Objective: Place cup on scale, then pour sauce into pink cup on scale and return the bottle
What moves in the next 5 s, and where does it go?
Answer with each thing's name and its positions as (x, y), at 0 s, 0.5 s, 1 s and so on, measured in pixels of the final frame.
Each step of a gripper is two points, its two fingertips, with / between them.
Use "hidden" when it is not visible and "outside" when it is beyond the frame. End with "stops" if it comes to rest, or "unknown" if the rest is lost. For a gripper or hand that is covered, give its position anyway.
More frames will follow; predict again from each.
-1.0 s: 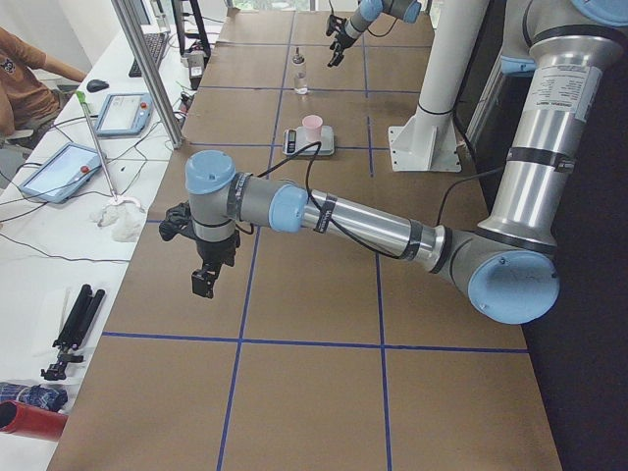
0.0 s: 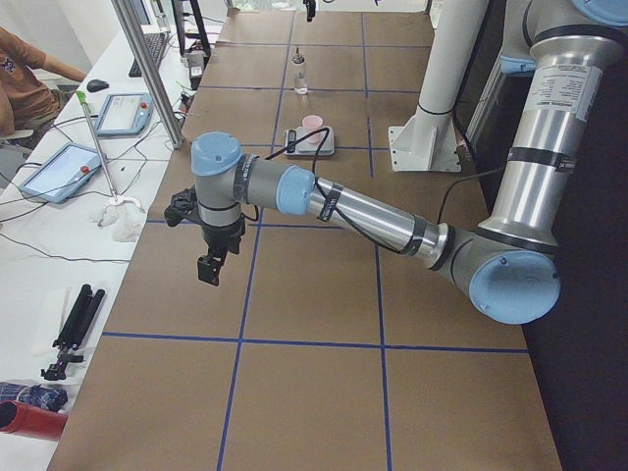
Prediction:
robot's left gripper: (214, 283)/(234, 255) (224, 291)/(242, 261) (236, 309)/(253, 278) (246, 327)/(261, 295) (262, 348)/(275, 314) (265, 357)/(279, 322) (261, 356)/(276, 322) (260, 356)/(274, 321) (258, 354)/(268, 319) stops
robot's right gripper: (312, 23)/(308, 6) (300, 4)/outside (306, 5)/outside (313, 9)/(310, 0) (319, 12)/(317, 5) (319, 12)/(317, 6) (319, 12)/(317, 6) (318, 11)/(316, 5) (316, 10)/(314, 3) (311, 9)/(310, 2) (310, 9)/(310, 2)

